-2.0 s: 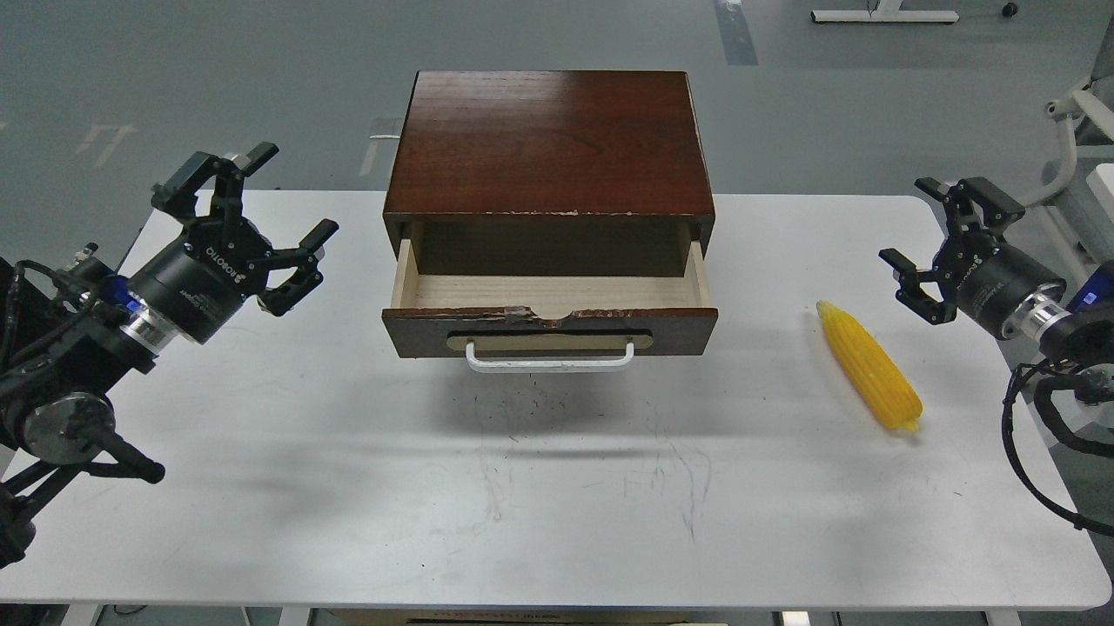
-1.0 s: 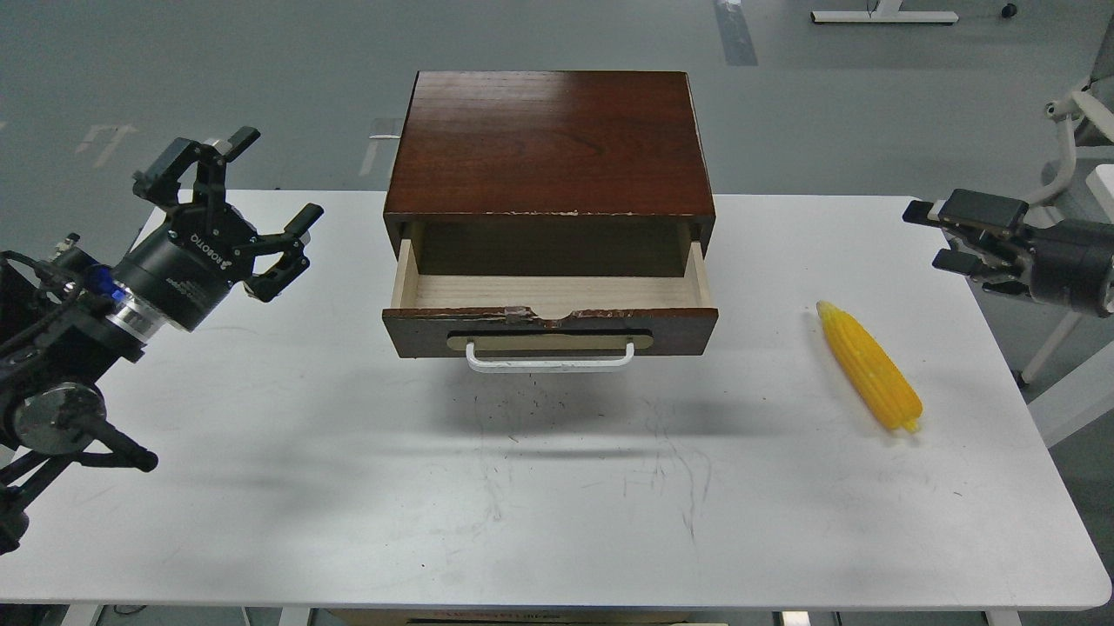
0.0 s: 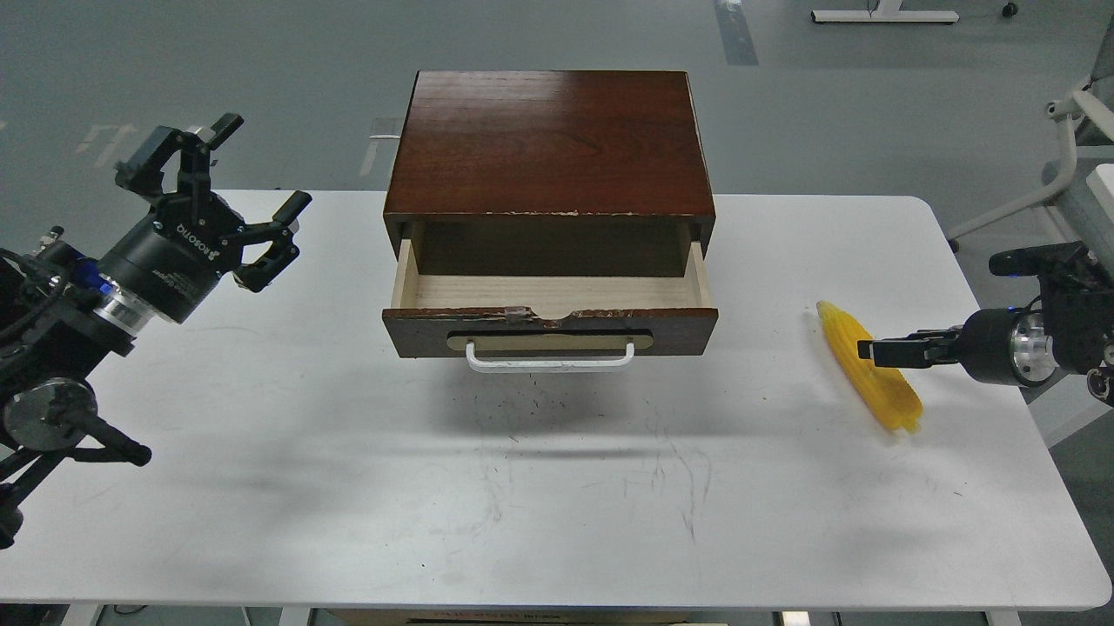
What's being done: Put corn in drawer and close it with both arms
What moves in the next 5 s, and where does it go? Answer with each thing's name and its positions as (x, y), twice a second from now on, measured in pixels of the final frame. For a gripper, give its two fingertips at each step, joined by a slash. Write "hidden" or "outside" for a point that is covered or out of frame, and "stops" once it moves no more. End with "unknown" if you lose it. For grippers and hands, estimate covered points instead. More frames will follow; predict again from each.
yellow corn cob: (870, 367) (870, 367) (847, 234) (717, 64) (616, 149) (557, 226) (545, 261) (558, 274) (562, 288) stops
robot's left gripper: (233, 116)/(300, 186) (230, 115)/(297, 186) (228, 114)/(295, 185) (221, 109)/(288, 180) (215, 106)/(283, 179) (202, 96)/(272, 170) (203, 97)/(273, 170) (203, 97)/(273, 171) (214, 103)/(282, 176) (223, 109)/(290, 182) (240, 54)/(296, 134)
robot's right gripper: (868, 349)/(923, 342) (859, 381)/(884, 378) (856, 270)/(867, 267) (726, 92)/(738, 82) (591, 192)/(598, 176) (571, 259)/(577, 235) (580, 289)/(593, 234) (550, 223)/(578, 153) (678, 28)/(723, 54) (843, 80)/(818, 148) (865, 144)/(830, 210)

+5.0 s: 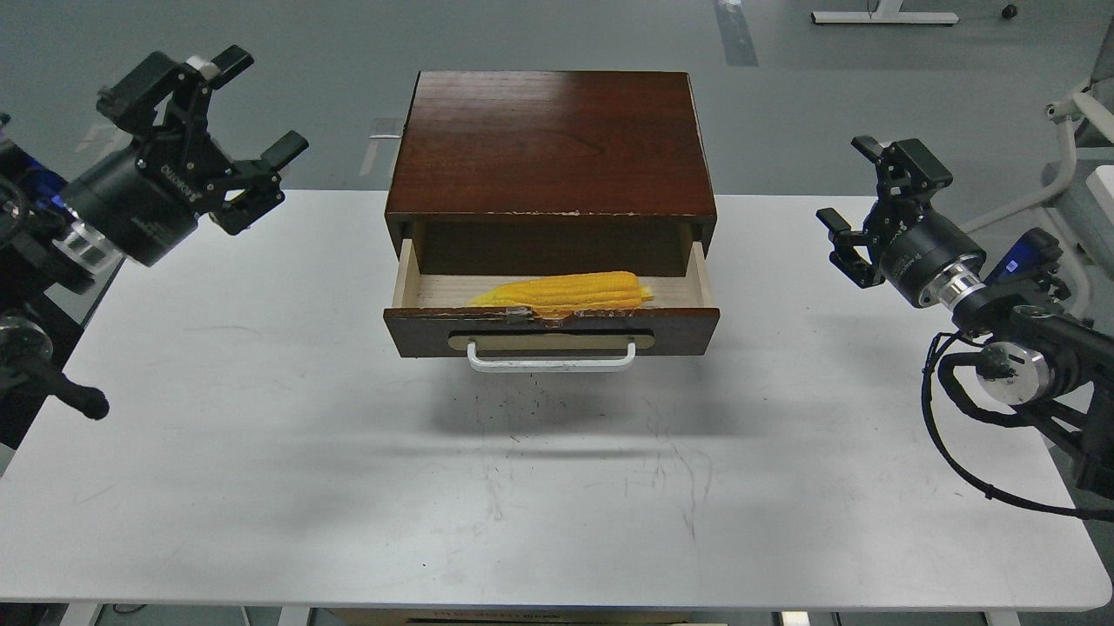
yellow corn cob: (562, 296) (562, 296) (562, 296) (562, 296) (562, 296) (562, 296) (562, 288) (562, 266) hidden hidden hidden
wooden drawer with white handle: (550, 306) (550, 306) (550, 306) (550, 306) (550, 306) (550, 306) (550, 301) (549, 286) (548, 267) (548, 254) (548, 248)
robot's left gripper: (236, 63)/(292, 142) (523, 89)/(528, 131) (676, 384)/(646, 353) (624, 475)/(624, 475) (590, 442)/(590, 442) (561, 408)/(561, 408) (552, 381)/(552, 381) (547, 351)/(547, 351) (548, 317)/(548, 317) (547, 287)/(547, 287) (542, 270)/(542, 270)
robot's right gripper: (866, 143)/(831, 209) (862, 163)/(827, 227) (866, 175)/(832, 238) (868, 180)/(834, 243) (866, 184)/(833, 247) stops

